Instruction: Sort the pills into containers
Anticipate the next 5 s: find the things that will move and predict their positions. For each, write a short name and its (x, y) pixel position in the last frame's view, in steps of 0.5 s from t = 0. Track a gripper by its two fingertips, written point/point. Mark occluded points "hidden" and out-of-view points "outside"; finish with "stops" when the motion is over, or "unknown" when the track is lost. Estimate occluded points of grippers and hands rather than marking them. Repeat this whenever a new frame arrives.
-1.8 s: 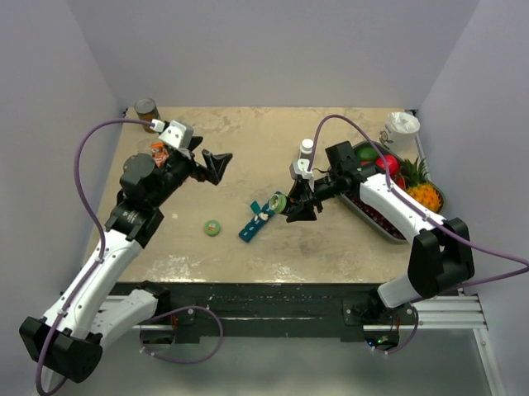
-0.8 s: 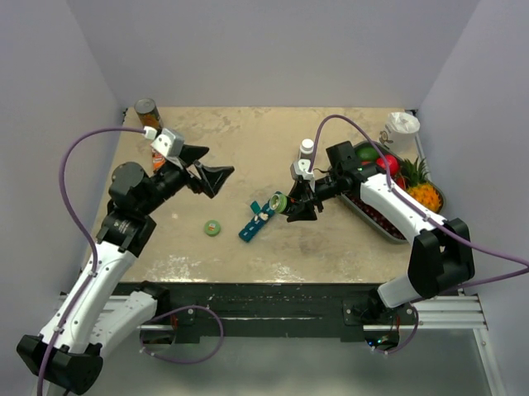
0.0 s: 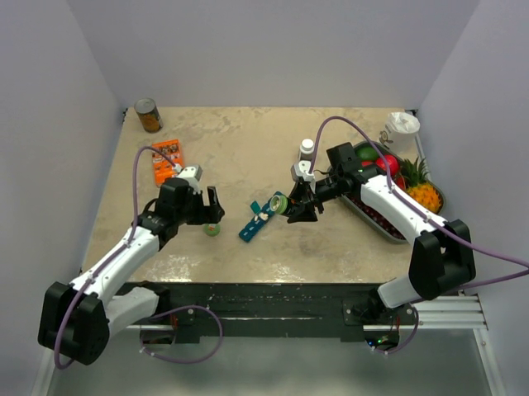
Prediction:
green bottle cap: (212, 228) hidden hidden hidden (212, 228) (238, 220) (243, 223) (247, 225) (249, 224) (253, 222) (254, 219)
robot's left gripper: (200, 212)/(223, 212) (200, 228)/(223, 228) (200, 228)/(220, 229) (203, 226)/(221, 227) (205, 226)/(220, 227) (222, 220)/(236, 221) (237, 218)/(251, 220) (240, 221)/(254, 224) (241, 219)/(255, 223) (245, 217)/(259, 221) (246, 218)/(260, 222)

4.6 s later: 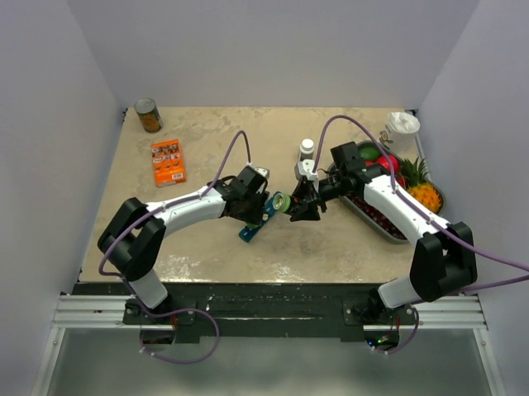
green bottle cap: (254, 222) (254, 218) hidden (278, 215) (272, 208) (274, 202) (279, 200) (282, 197) (281, 201) (280, 206) (278, 206)
robot's left gripper: (246, 217)/(260, 221) (245, 215)/(259, 219) (250, 210)/(263, 213) (274, 212)/(281, 215) (265, 206)/(273, 208) (267, 200)/(275, 200) (271, 197)/(279, 197) (274, 196)/(283, 197) (273, 199)/(282, 202) (273, 202)/(280, 208) (267, 194)/(280, 207)

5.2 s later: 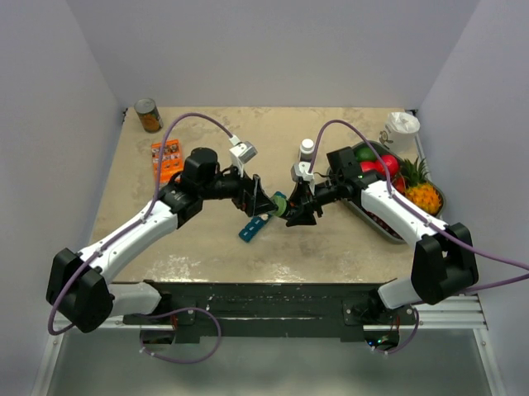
green bottle cap: (278, 206) (277, 206) (278, 206) (279, 208) (281, 211) stops
green pill bottle: (288, 210) (288, 210) (288, 210) (289, 211) (291, 215) stops
robot's left gripper: (264, 192)/(277, 206) (259, 200)/(274, 200) (265, 205)/(282, 200) (271, 206)/(282, 204) (276, 208)/(283, 218) (253, 183)/(268, 197) (263, 207)/(280, 205) (274, 211)/(285, 210) (282, 211)/(288, 222) (268, 204)/(279, 229) (267, 205)/(286, 208)
robot's right gripper: (286, 223)/(283, 209) (286, 223)/(284, 209) (286, 222)/(284, 208) (286, 223)/(284, 208) (290, 230)/(287, 216) stops

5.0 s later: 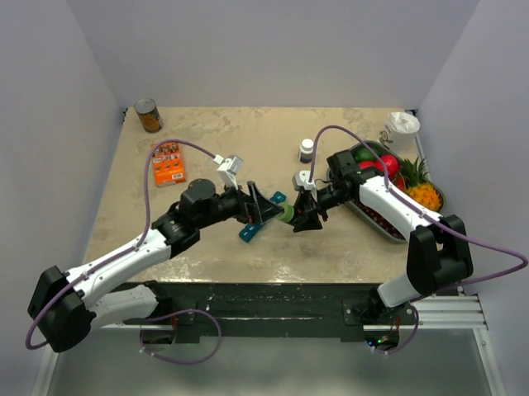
robot's left gripper: (266, 204)/(283, 209) (272, 208)/(290, 208) (280, 211)/(289, 217) (264, 203)/(277, 224) (261, 207)/(279, 207) (270, 214)/(288, 212) (279, 214)/(289, 218) (270, 205)/(283, 227) (264, 210)/(281, 213) (274, 212)/(290, 211) (280, 213)/(288, 221)

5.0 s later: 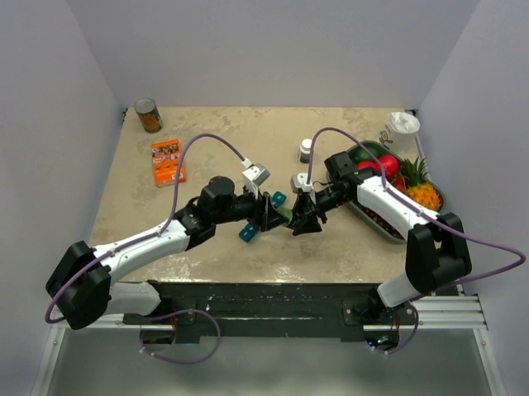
green bottle cap: (283, 216) (283, 215) (283, 215) (274, 215) (264, 216) hidden hidden hidden hidden (164, 204) hidden
green pill bottle: (293, 219) (293, 217) (293, 217) (283, 219) (274, 221) (216, 212) (181, 211) (170, 212) stops
robot's left gripper: (280, 213)/(288, 221) (273, 204)/(283, 224) (276, 209)/(288, 223) (283, 213)/(290, 220) (268, 216)/(277, 222) (197, 206)/(213, 204) (164, 208)/(180, 204) (159, 209)/(175, 204) (153, 206)/(176, 196) (168, 191)/(196, 187) (220, 199)/(240, 207)
robot's right gripper: (293, 232)/(289, 218) (293, 231)/(289, 217) (293, 231)/(289, 217) (293, 231)/(290, 217) (293, 234)/(287, 208) (293, 222)/(293, 196) (293, 220)/(293, 194) (293, 221)/(293, 196) (293, 221)/(293, 196) (294, 221)/(294, 196) (294, 215)/(298, 190)

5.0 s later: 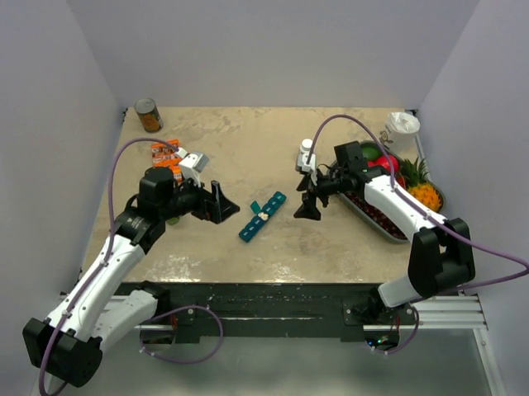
robot's left gripper: (218, 198)/(238, 207) (231, 204)/(249, 209) (236, 206)/(249, 208) (239, 201)/(246, 201) (249, 204)/(252, 204) (259, 207)/(261, 207) (264, 210)/(266, 210) (260, 208)/(263, 208) (244, 208)/(257, 212) (236, 224)/(250, 229) (245, 229)/(258, 236)
robot's right gripper: (294, 215)/(297, 190) (295, 213)/(300, 189) (295, 210)/(299, 199) (276, 200)/(277, 198) (271, 208)/(272, 206) (272, 208)/(272, 206) (271, 207)/(272, 206) (271, 208)/(271, 206) (268, 205)/(269, 203) (264, 216)/(264, 214) (267, 219)/(267, 217)

